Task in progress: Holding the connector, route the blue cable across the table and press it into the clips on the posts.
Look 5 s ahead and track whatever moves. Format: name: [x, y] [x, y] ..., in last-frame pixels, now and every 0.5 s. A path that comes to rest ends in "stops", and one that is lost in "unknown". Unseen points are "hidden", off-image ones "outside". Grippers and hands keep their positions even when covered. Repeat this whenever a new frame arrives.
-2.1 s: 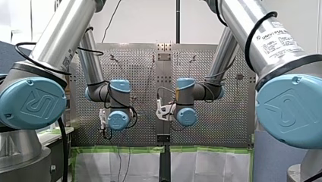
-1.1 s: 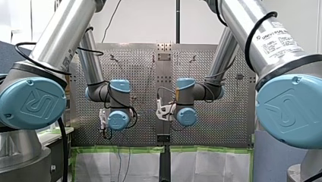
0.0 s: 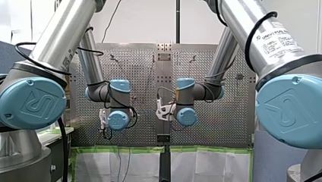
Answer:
thin blue cable: [129, 137] [128, 138] [127, 140] [126, 140] [126, 139] [123, 137] [120, 132] [118, 126] [116, 121] [113, 115] [110, 113]
robot's left gripper: [131, 110] [130, 112] [130, 113] [130, 113] [129, 113] [125, 108] [122, 93] [115, 83] [110, 75] [104, 62] [101, 68]
robot's right gripper: [172, 108] [171, 110] [171, 123] [171, 123] [171, 123] [166, 110] [162, 91] [155, 72] [149, 66] [145, 69] [139, 61]

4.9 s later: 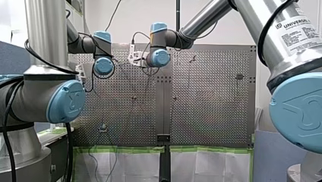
thin blue cable: [110, 114] [109, 111] [109, 108] [109, 107] [108, 108] [107, 109] [106, 110] stops
robot's left gripper: [101, 68] [104, 63] [102, 63] [102, 57] [101, 57] [102, 57] [103, 56] [103, 61] [102, 62] [103, 64] [101, 67]
robot's right gripper: [140, 63] [136, 59] [136, 57] [135, 49] [133, 56] [135, 62] [139, 62] [140, 59] [140, 57] stops

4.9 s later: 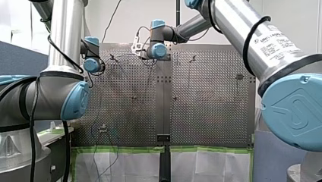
thin blue cable: [106, 112] [107, 112] [108, 112] [109, 109] [110, 108] [111, 109] [112, 110] [112, 113] [112, 114] [112, 116] [112, 118]
robot's left gripper: [102, 66] [98, 68] [100, 66] [104, 57] [110, 50] [116, 55] [121, 55] [122, 61] [122, 66] [120, 68] [120, 69]
robot's right gripper: [141, 55] [141, 57] [140, 62] [141, 63] [142, 63] [143, 63] [144, 64] [144, 64] [143, 64] [145, 70] [145, 72]

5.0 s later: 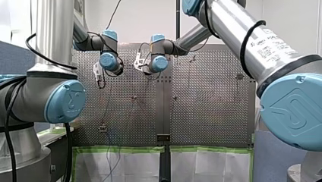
thin blue cable: [112, 118] [112, 125] stops
robot's left gripper: [120, 69] [123, 84] [122, 84] [121, 83] [121, 80] stops

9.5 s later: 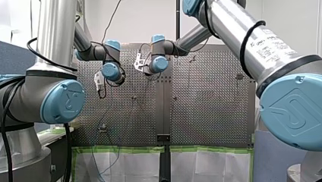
robot's right gripper: [145, 72] [147, 74] [147, 77] [147, 79] stops

